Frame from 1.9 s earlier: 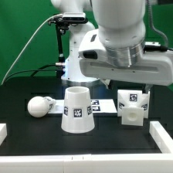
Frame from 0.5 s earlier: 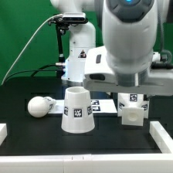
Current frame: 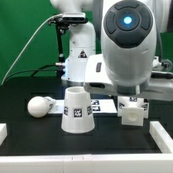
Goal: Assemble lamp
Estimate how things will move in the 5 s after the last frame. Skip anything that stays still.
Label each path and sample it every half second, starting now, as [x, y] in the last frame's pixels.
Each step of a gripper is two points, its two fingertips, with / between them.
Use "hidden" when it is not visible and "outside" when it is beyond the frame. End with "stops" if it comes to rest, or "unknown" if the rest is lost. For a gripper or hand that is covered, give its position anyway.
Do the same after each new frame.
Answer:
white square lamp base: [133, 107] [133, 107] [133, 107] [133, 107] [133, 108] [129, 103] [128, 89] [134, 101] [136, 110] [132, 131] [142, 141]
gripper: [115, 97]/[144, 100] [117, 105]/[146, 105] [116, 107]/[144, 109] [121, 109]/[148, 113] [122, 109]/[148, 113] [121, 105]/[142, 108] [119, 80]/[143, 80] [122, 91]/[148, 90] [125, 96]/[153, 94] [121, 115]/[148, 115] [130, 129]/[157, 128]

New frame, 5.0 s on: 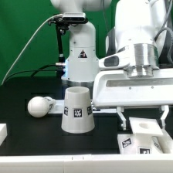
gripper: [130, 129]/[157, 128] [132, 131]/[158, 130] [127, 131]/[161, 130] [116, 107]/[151, 106] [110, 105]/[145, 104] [71, 83]/[105, 81] [61, 82]/[95, 81] [39, 76]/[70, 74] [27, 83]/[53, 82] [26, 86]/[51, 83] [18, 91]/[40, 90]

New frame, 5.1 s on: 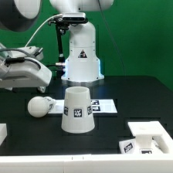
white light bulb: [41, 106] [41, 106] [41, 106] [39, 106] [40, 97] [43, 81] [46, 66] [59, 53] [79, 43] [88, 46] [90, 40]
gripper: [19, 91]/[40, 90] [21, 95]/[39, 98] [23, 96]/[41, 100] [27, 102]/[46, 107] [27, 105]/[45, 109] [29, 104]/[44, 107] [27, 72]/[44, 71] [41, 59]/[59, 57] [64, 34]/[87, 32] [72, 36]/[95, 34] [79, 27]/[106, 23]

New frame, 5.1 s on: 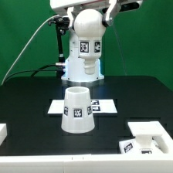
white light bulb: [90, 38] [112, 47] [144, 61] [151, 76] [156, 85] [152, 88] [148, 94] [146, 102] [146, 105] [145, 105] [144, 105]
gripper: [78, 28]/[104, 24] [97, 40]/[125, 36] [128, 51]/[156, 44] [139, 71]/[170, 69] [142, 75]/[171, 72] [137, 78]/[169, 76] [133, 84]/[164, 83] [133, 91]/[164, 90] [132, 95]/[163, 94] [128, 95]/[166, 95] [122, 92]/[159, 95]

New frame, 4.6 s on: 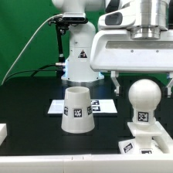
white square lamp base: [143, 143] [142, 143] [142, 143] [142, 141] [141, 138] [140, 137] [139, 139] [139, 139] [139, 139] [139, 139] [140, 140]
white light bulb: [145, 105] [143, 105] [143, 104] [148, 101] [150, 97] [146, 98] [140, 100] [140, 100] [140, 100] [140, 100] [141, 101]
gripper: [125, 95]/[162, 96] [123, 92]/[161, 95] [129, 95]/[167, 95] [133, 94]/[165, 95] [150, 99]/[152, 99] [146, 95]/[146, 95] [133, 89]/[164, 89] [124, 86]/[161, 83] [123, 89]/[159, 87] [126, 93]/[156, 92] [127, 93]/[154, 95]

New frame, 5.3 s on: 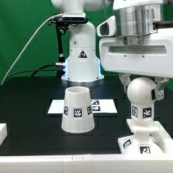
white light bulb: [142, 102] [146, 105] [145, 105] [145, 105] [146, 105] [144, 106] [143, 106] [143, 106] [144, 106] stops
gripper: [133, 94]/[155, 98] [145, 97]/[151, 100] [138, 96]/[156, 99] [131, 95]/[162, 96] [134, 94]/[170, 93] [128, 100]/[159, 96] [126, 101]/[153, 98] [127, 100]/[158, 101] [132, 99]/[155, 104] [129, 98]/[156, 105] [125, 98]/[162, 101]

